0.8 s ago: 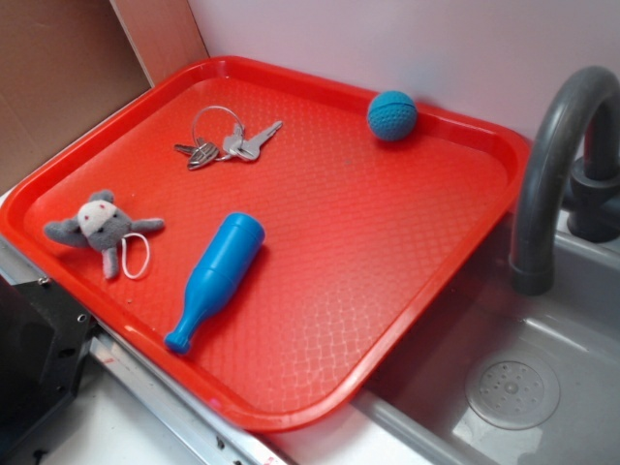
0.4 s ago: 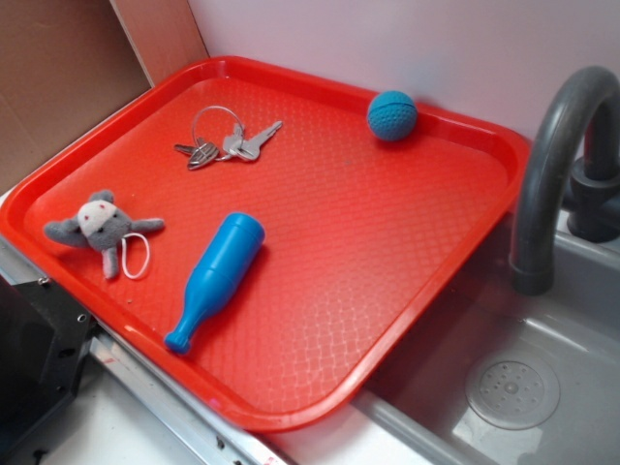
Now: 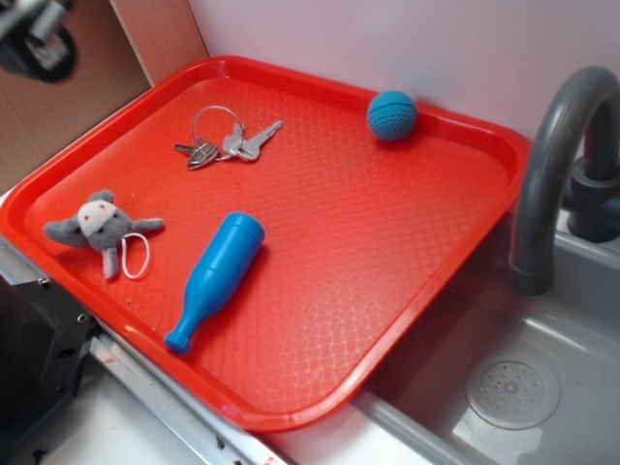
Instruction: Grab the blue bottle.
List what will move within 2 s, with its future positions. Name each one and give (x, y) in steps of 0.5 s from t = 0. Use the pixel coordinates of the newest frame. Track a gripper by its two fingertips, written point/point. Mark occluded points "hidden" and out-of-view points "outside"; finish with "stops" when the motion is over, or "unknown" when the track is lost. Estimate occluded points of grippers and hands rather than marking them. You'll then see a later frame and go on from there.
robot's right gripper: outside/(58, 53) (105, 147)/(178, 152) (178, 215)/(247, 222) (237, 269)/(303, 286) (222, 268)/(277, 284)

